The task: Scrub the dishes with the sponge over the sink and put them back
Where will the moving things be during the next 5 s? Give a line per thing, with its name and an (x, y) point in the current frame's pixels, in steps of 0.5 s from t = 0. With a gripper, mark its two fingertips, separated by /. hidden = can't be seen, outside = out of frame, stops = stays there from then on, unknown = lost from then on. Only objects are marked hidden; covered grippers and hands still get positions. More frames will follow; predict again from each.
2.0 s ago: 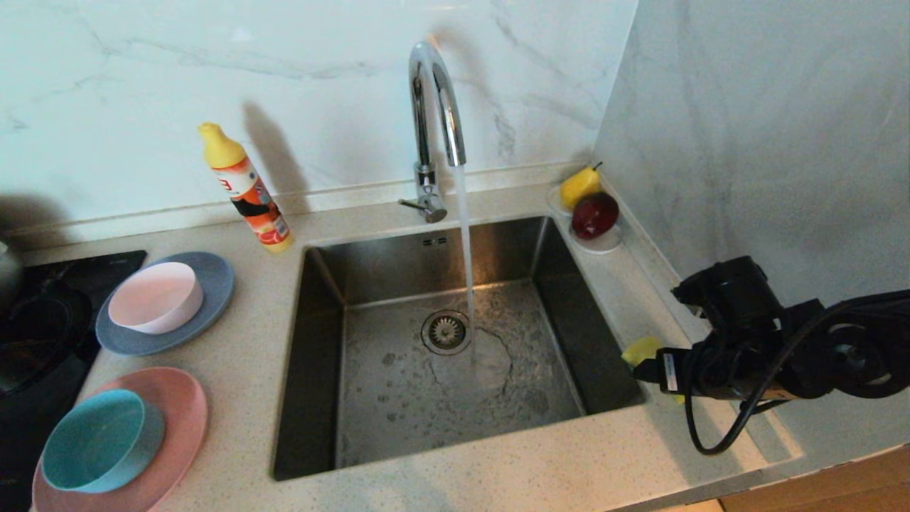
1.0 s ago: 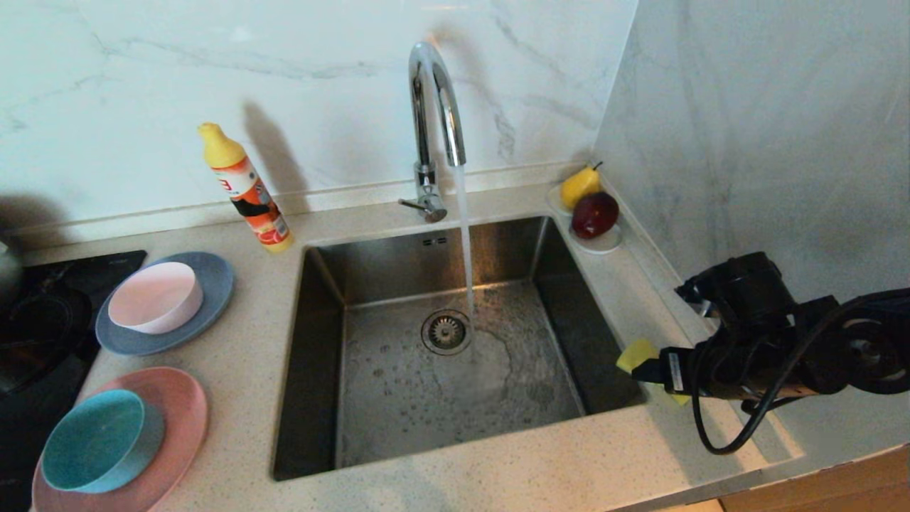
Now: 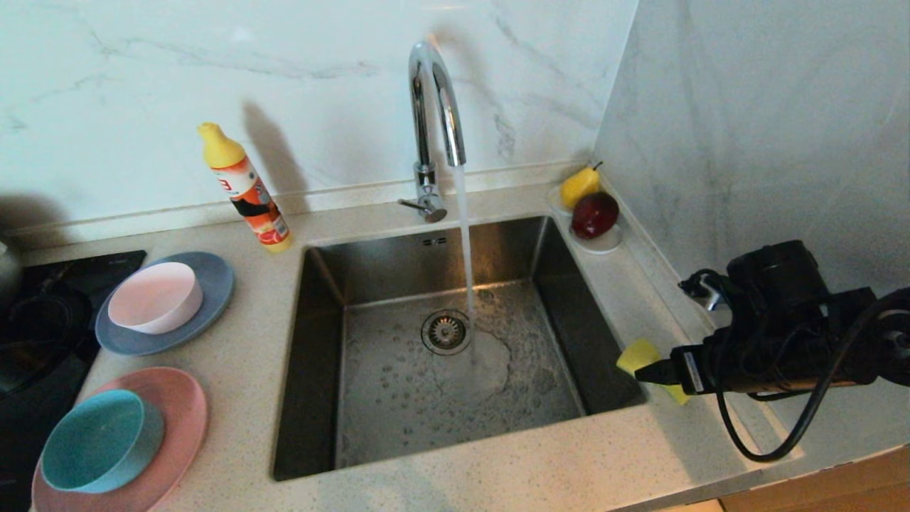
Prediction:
yellow sponge: (653, 371) (653, 371) (653, 371) (653, 371) (653, 371) (653, 371) (653, 371) (654, 371) (658, 371) (662, 369) (669, 362)
robot's right gripper: (643, 376)/(705, 372) (639, 376)/(698, 367) (640, 382)/(695, 366) (652, 392)/(703, 371) (655, 398)/(704, 374) (644, 385)/(692, 361) (641, 384)/(688, 360) (642, 388)/(689, 364) (653, 381)/(676, 370) (667, 374)/(668, 374) (680, 367)/(681, 366)

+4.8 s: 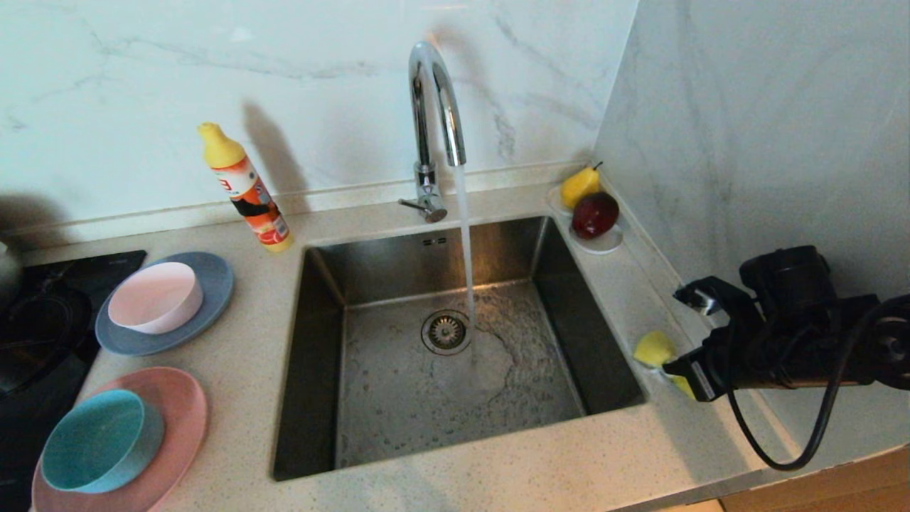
robot's right gripper: (672, 369)/(673, 369) (683, 366)/(685, 365) (681, 371)/(682, 370) (665, 368)/(694, 363) (657, 370)/(705, 362) (656, 367)/(711, 358) (655, 367)/(712, 359) (657, 366)/(715, 358) (671, 367)/(703, 363) (685, 365)/(686, 365) (681, 363)/(683, 363)

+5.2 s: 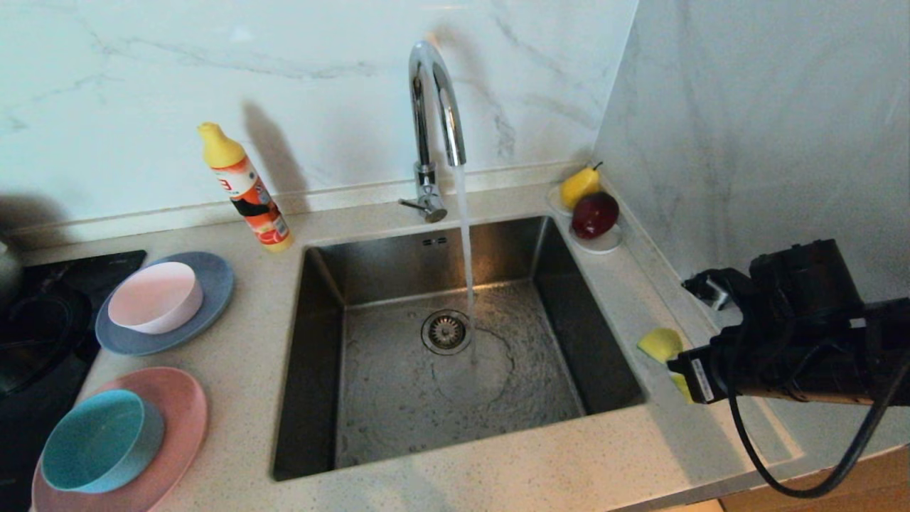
yellow sponge: (673, 364) (654, 373) (626, 378) (603, 395) (587, 407) (584, 410) (584, 402) (580, 393) (576, 387) stops
robot's left gripper: outside outside outside outside outside outside outside outside outside outside outside/(26, 346)
robot's right gripper: (678, 365)/(679, 365) (659, 371)/(660, 371) (627, 375)/(628, 374) (603, 391)/(604, 390) (588, 402)/(589, 401) (586, 415)/(587, 415) (589, 392)/(591, 391) (585, 386)/(586, 386) (581, 383)/(582, 382) stops

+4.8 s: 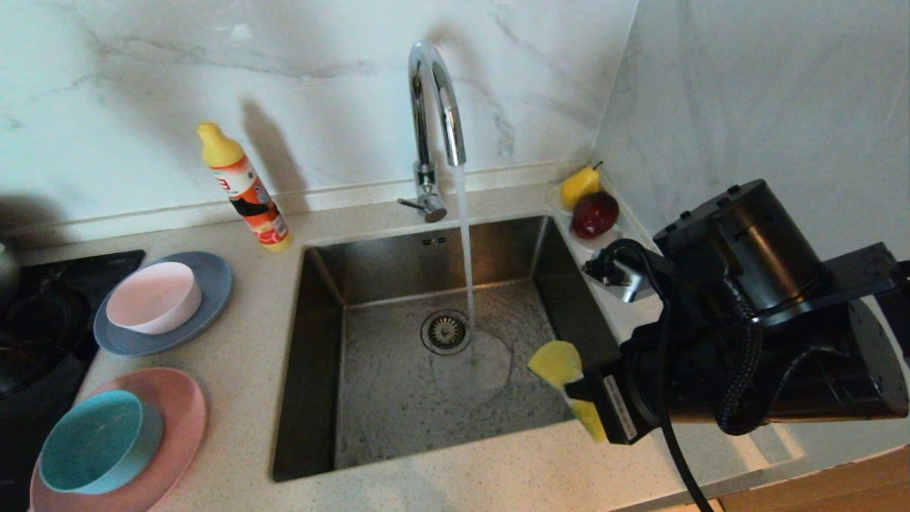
yellow sponge: (570, 390) (572, 391) (574, 392) (576, 393) (579, 395) (581, 394) (583, 393) (587, 391) stops
robot's left gripper: outside/(6, 343) outside/(58, 356) (19, 398)/(92, 353) (35, 402)/(108, 354) (56, 394)/(125, 345) (59, 377)/(123, 326) (72, 360)/(133, 311) (79, 343)/(144, 301) (88, 338)/(154, 301) (104, 337)/(170, 303) (103, 337)/(169, 303)
robot's right gripper: (575, 386)/(577, 385) (578, 390)/(579, 389) (579, 390)/(580, 390) (582, 390)/(583, 390) (584, 393)/(586, 392) (588, 391)/(590, 390) (588, 389)/(589, 389) (592, 388)/(593, 387) (597, 387)/(598, 387) stops

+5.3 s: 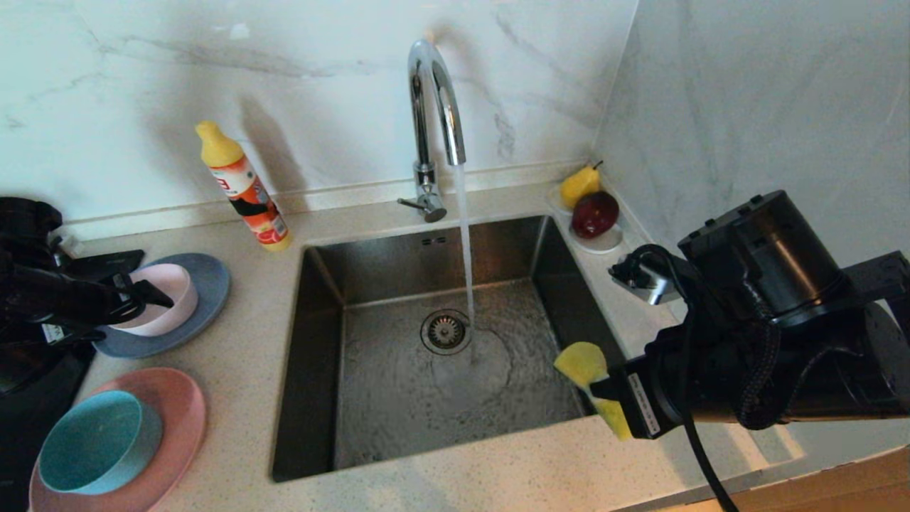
yellow sponge: (593, 388) (594, 388) (595, 388) (596, 388) (597, 388) (598, 388) (601, 387) (601, 385) (603, 383) (608, 380) (611, 378)
pink bowl: (151, 300) (159, 302) (157, 297) (141, 281) (125, 265) (86, 213) (141, 185) (264, 224) (376, 256) (430, 269) (448, 274)
robot's left gripper: (100, 338)/(167, 304) (116, 331)/(150, 314) (131, 325)/(131, 324) (122, 322)/(123, 322) (99, 288)/(99, 288) (35, 229)/(35, 228) (102, 198)/(103, 198) (224, 232)/(225, 231) (347, 261)/(348, 261) (395, 278)/(396, 278) (416, 276)/(417, 276)
robot's right gripper: (600, 386)/(602, 386) (603, 386)/(604, 386) (603, 388)/(605, 388) (603, 389)/(605, 388) (603, 386)/(605, 386) (605, 386)/(606, 385) (607, 384)/(608, 384) (607, 381)/(608, 381) (607, 380)/(609, 380) (610, 376)/(611, 375) (616, 372)/(617, 372)

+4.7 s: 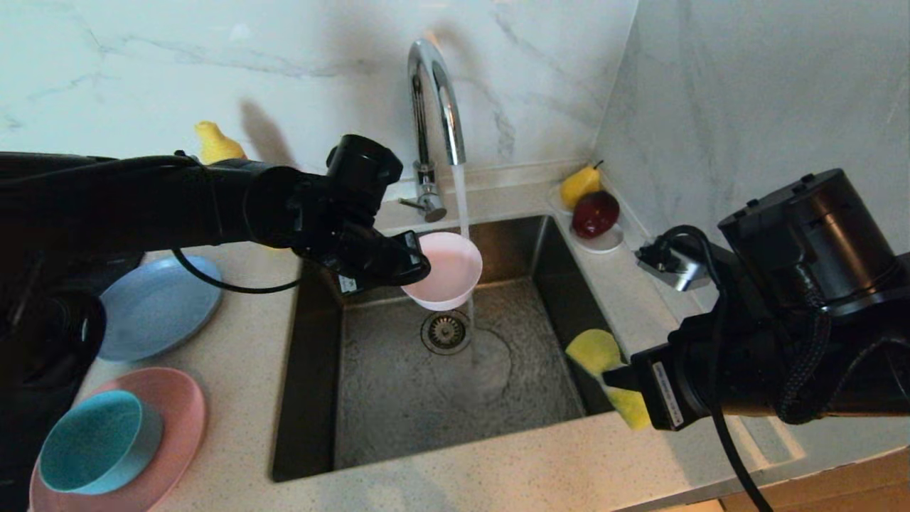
yellow sponge: (610, 378) (612, 377) (613, 377) (613, 379) (610, 382) (608, 385) (605, 389) (601, 394) (594, 399) (580, 400) (558, 405)
pink bowl: (441, 272) (451, 275) (456, 277) (454, 274) (417, 230) (380, 186) (346, 146) (328, 127) (315, 143) (320, 252) (352, 300)
robot's left gripper: (404, 277)/(404, 277) (419, 278)/(420, 278) (424, 282)/(424, 282) (419, 281)/(420, 281) (364, 247)/(365, 247) (324, 200)/(325, 199) (304, 136)/(304, 136) (275, 98)/(276, 98) (275, 124)/(276, 124) (285, 249)/(286, 249) (306, 306)/(307, 306)
robot's right gripper: (613, 375)/(615, 375) (617, 373)/(618, 373) (616, 373)/(618, 373) (615, 374)/(617, 374) (615, 379)/(616, 379) (613, 382)/(614, 381) (608, 386)/(610, 385) (605, 390)/(607, 390) (601, 394)/(602, 394) (582, 391)/(583, 390) (556, 395)/(557, 394)

